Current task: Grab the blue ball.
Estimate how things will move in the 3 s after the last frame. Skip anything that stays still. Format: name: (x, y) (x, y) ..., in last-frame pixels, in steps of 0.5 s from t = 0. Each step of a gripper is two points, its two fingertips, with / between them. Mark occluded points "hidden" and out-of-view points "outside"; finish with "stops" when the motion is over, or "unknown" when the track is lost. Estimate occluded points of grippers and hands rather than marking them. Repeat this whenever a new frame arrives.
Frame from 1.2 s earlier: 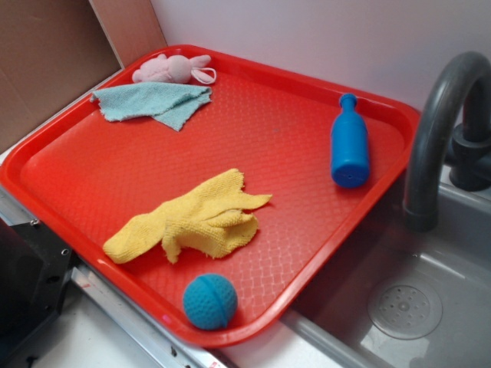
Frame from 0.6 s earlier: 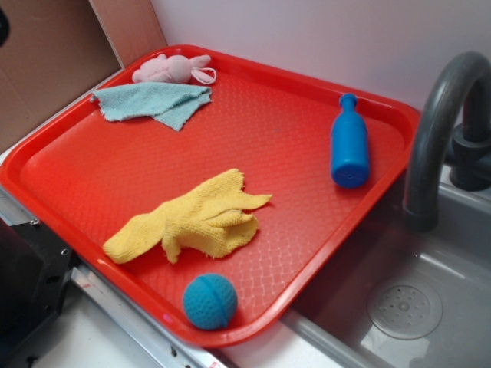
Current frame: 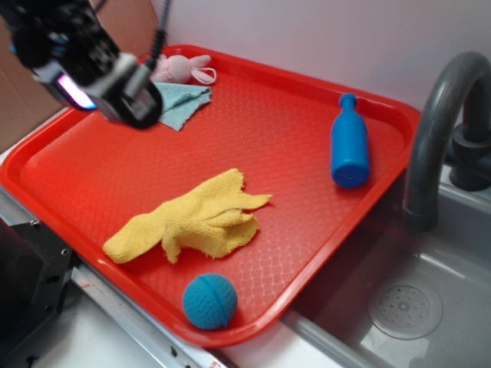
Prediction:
blue dimpled ball: (209, 301) (209, 301) (205, 302) (201, 302) (195, 293) (169, 240) (116, 135)
robot's right gripper: (101, 110)/(142, 121) (186, 230)/(226, 254) (209, 299)/(249, 339) (196, 305)/(234, 347) (198, 312)/(219, 334) (178, 245)/(195, 257) (61, 80)/(77, 78)

